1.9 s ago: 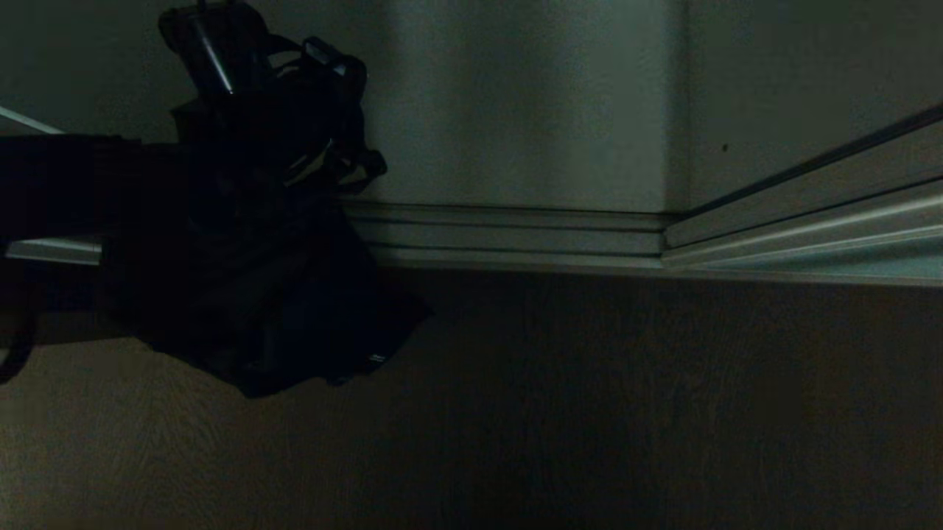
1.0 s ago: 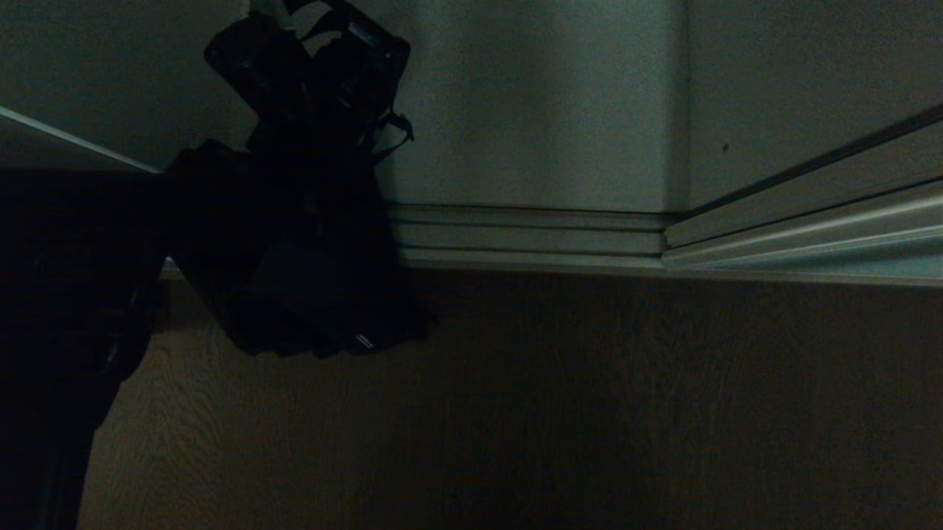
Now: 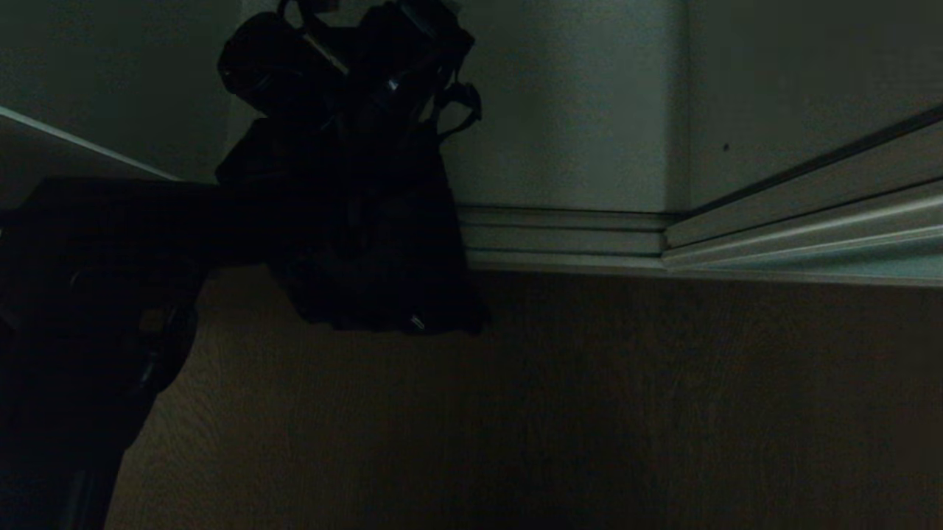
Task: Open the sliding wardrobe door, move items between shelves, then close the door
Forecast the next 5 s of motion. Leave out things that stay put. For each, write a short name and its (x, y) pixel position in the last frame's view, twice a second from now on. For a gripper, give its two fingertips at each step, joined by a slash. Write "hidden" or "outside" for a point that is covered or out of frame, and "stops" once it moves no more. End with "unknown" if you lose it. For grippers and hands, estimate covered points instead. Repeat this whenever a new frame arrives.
robot gripper: (426, 35)/(418, 40) (394, 24)/(387, 28) (373, 31)/(366, 35) (381, 56)/(374, 59) (379, 62)/(371, 65) (373, 59)/(366, 62) (370, 65)/(363, 68) (367, 71)/(360, 75) (364, 78)/(357, 82) (356, 73)/(349, 78) (349, 68)/(341, 74)

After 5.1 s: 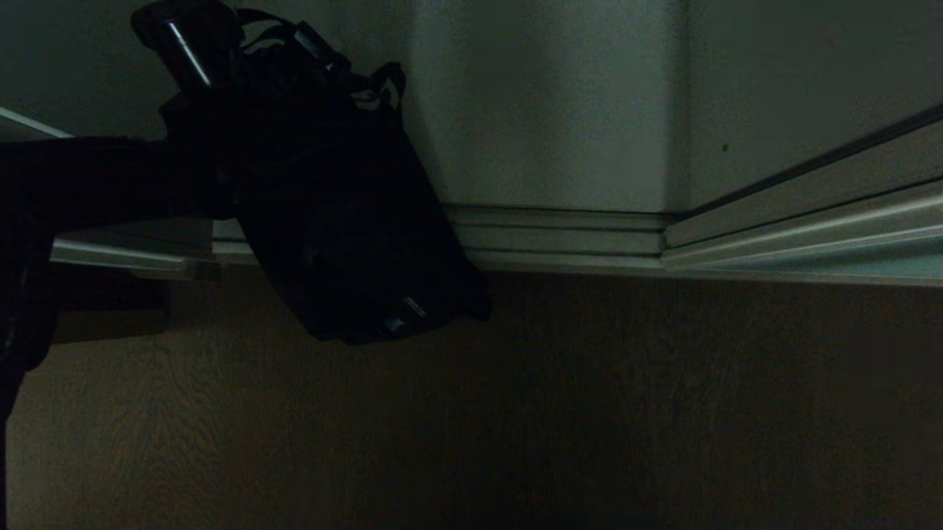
robot gripper: (348, 68)/(340, 74) (359, 54)/(344, 61) (371, 57)/(344, 93) (393, 80)/(357, 136) (433, 149)/(387, 194) (439, 202)/(389, 231) (418, 199)/(364, 228) (412, 229)/(356, 259) (408, 243)/(352, 274) (408, 238)/(357, 273) (411, 219)/(368, 262)

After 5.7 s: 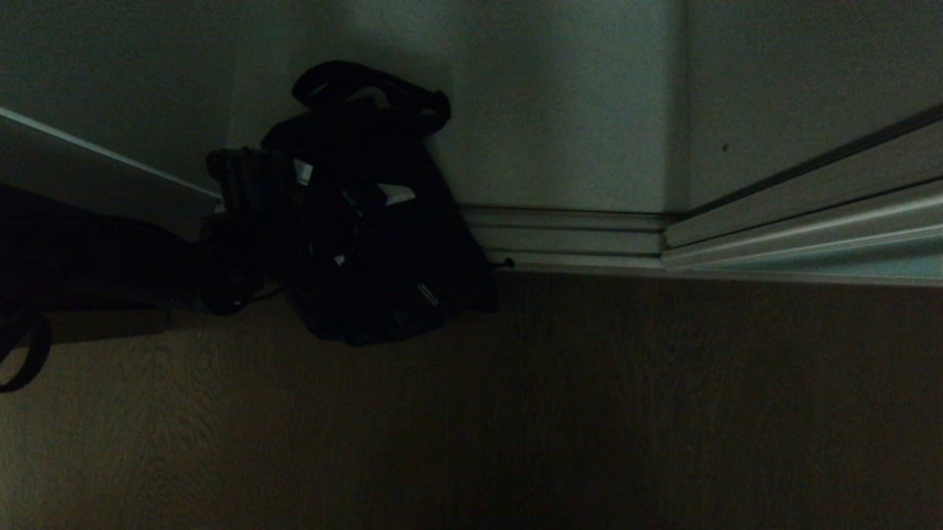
black backpack: (367, 216) (369, 215) (372, 212) (374, 205) (377, 185) (379, 142) (373, 116) (364, 99) (364, 105) stops
robot gripper: (414, 194)/(382, 247) (410, 196)/(384, 237) (406, 190)/(386, 219) (404, 134)/(390, 150) (393, 70)/(384, 77) (363, 10)/(354, 12) (333, 1)/(324, 2) (311, 2)/(302, 2) (318, 7)/(311, 7) (346, 61)/(323, 58) (348, 46)/(284, 40)

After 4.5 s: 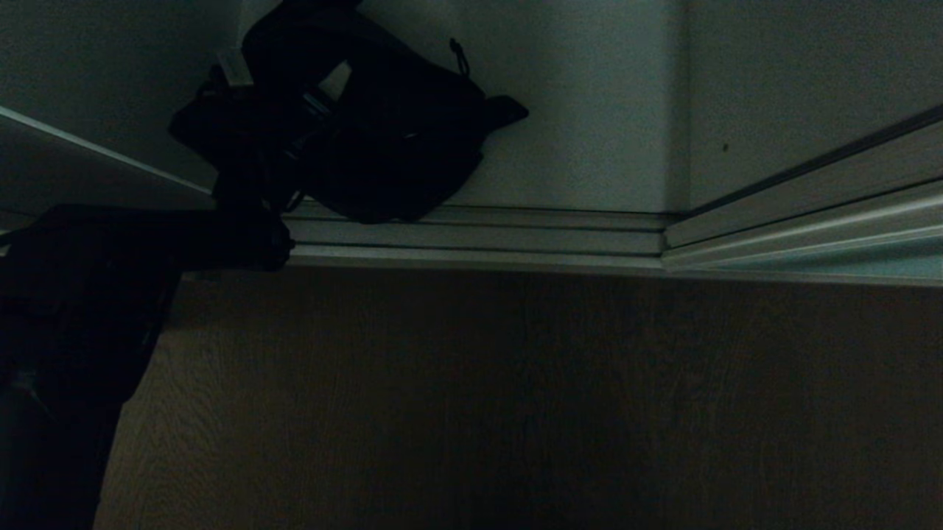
robot gripper: (348, 65)/(324, 62) (348, 46)/(285, 41) (344, 49)/(298, 68) (337, 66)/(316, 122) (335, 90)/(318, 145) (366, 167)/(341, 197) (386, 203)/(373, 215) (385, 188)/(379, 194) (376, 146)/(370, 151) (381, 136)/(374, 137) (373, 118)/(365, 120)

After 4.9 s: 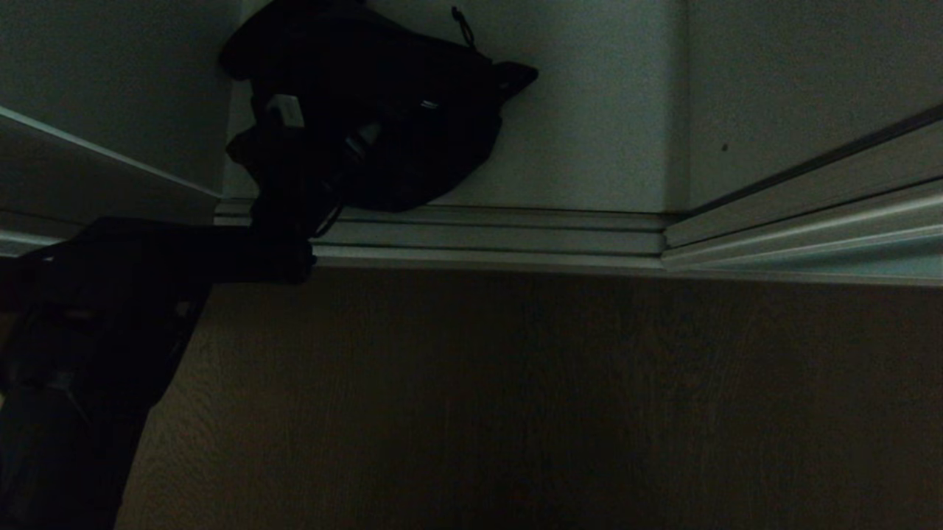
black backpack: (365, 97) (366, 86) (352, 66) (352, 72) (355, 75) (356, 77) (355, 81) (345, 83) stops
robot gripper: (377, 124)/(370, 125) (344, 85)/(336, 85) (306, 56)/(299, 54) (330, 90)/(327, 96) (331, 103)/(328, 108) (330, 108)/(328, 114) (330, 103)/(327, 109) (315, 92)/(312, 98) (318, 82)/(315, 88) (327, 104)/(324, 110) (336, 137)/(333, 143)

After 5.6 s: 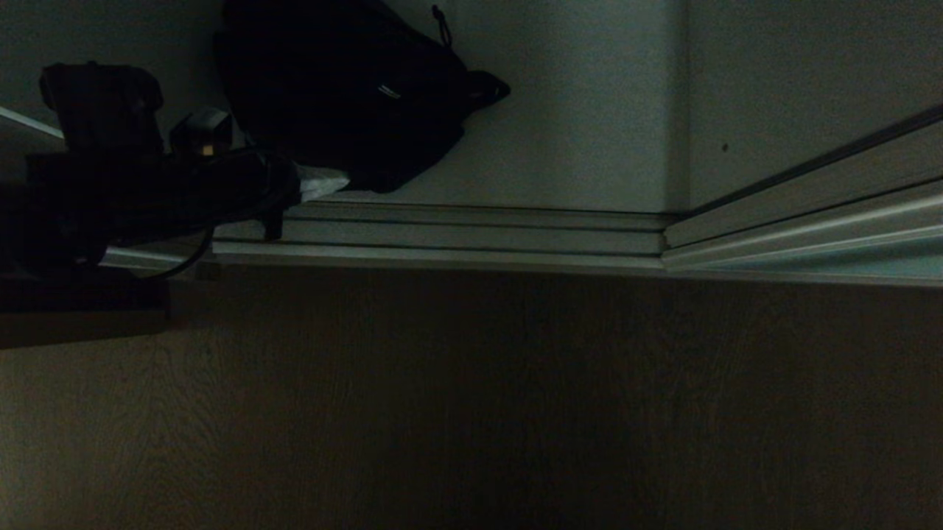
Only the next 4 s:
robot gripper: (348, 177)/(345, 183) (310, 237)/(309, 244) outside outside outside outside outside outside outside

